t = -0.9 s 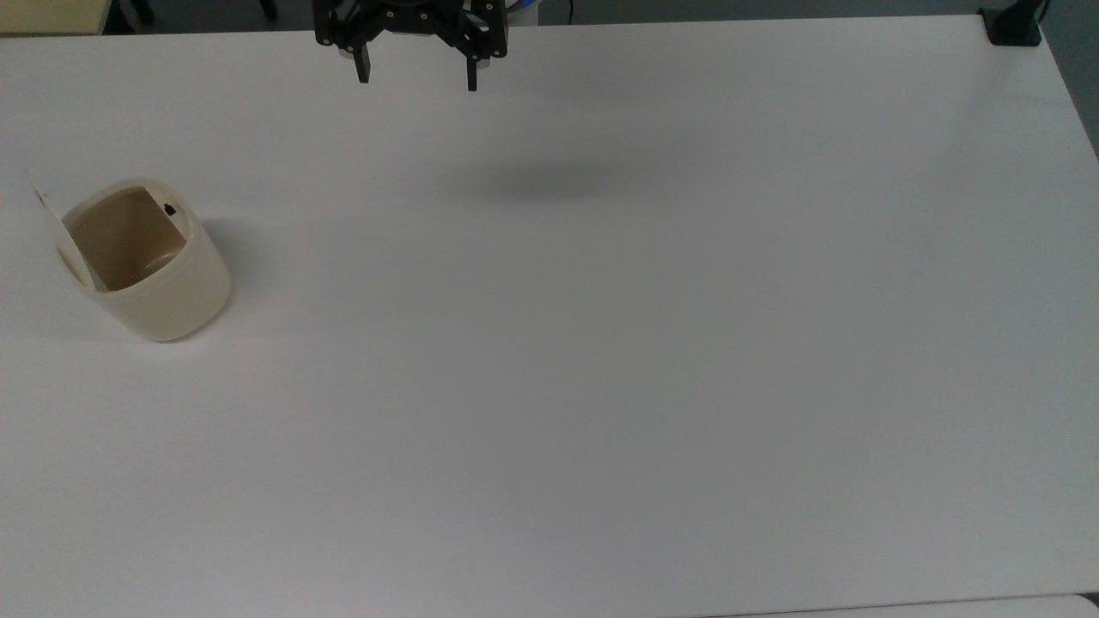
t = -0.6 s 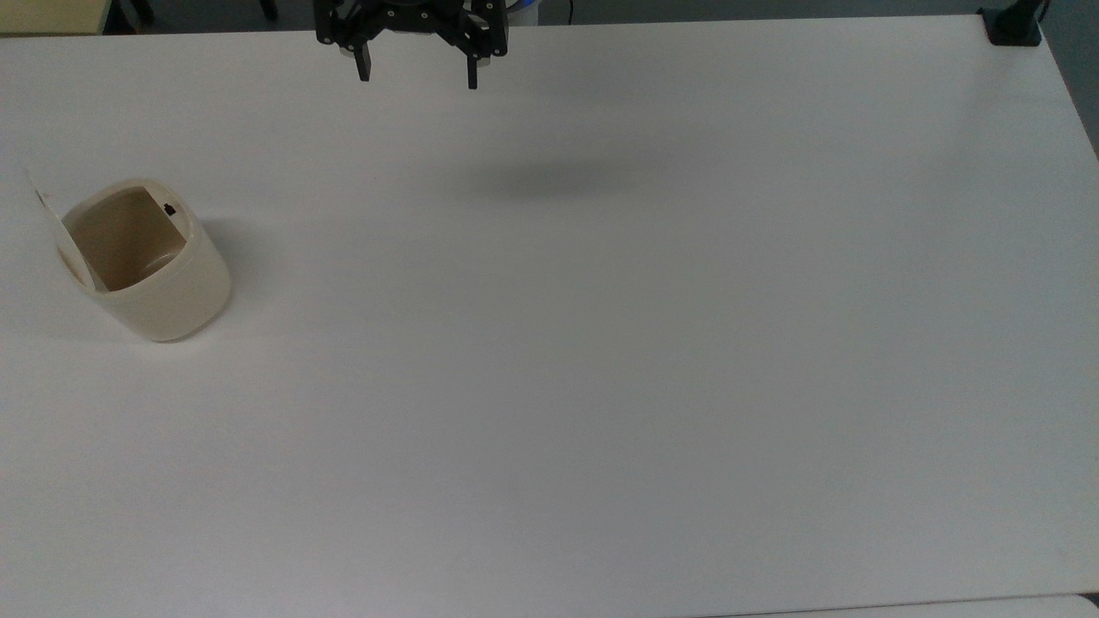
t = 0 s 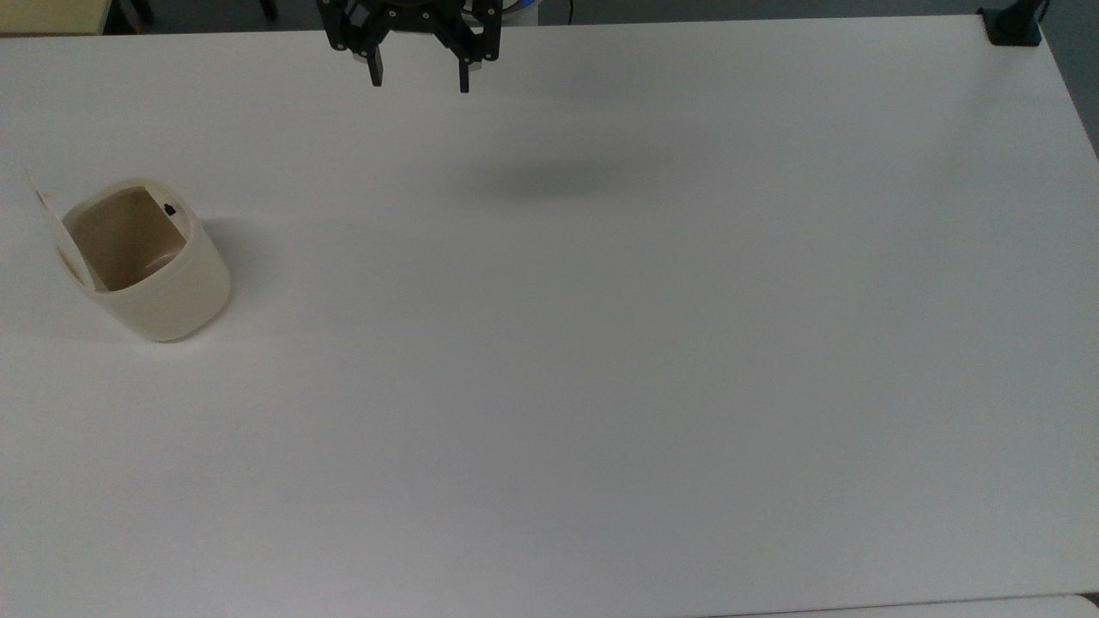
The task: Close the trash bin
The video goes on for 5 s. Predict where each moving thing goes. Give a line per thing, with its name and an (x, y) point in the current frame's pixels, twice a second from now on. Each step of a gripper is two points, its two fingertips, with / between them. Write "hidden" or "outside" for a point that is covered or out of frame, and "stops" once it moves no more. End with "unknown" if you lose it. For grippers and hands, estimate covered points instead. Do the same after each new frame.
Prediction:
cream trash bin lid: (65, 235) (65, 235) (65, 235) (65, 235) (65, 235) (67, 235) (91, 234) (118, 237) stops
gripper: (377, 76)/(463, 82) (414, 87)/(427, 87) (338, 103)/(339, 103) (136, 119)/(137, 120) outside outside (74, 192)/(75, 193) (141, 209)/(141, 209) (153, 218)/(155, 218) (199, 182)/(204, 183) (370, 138)/(381, 139)

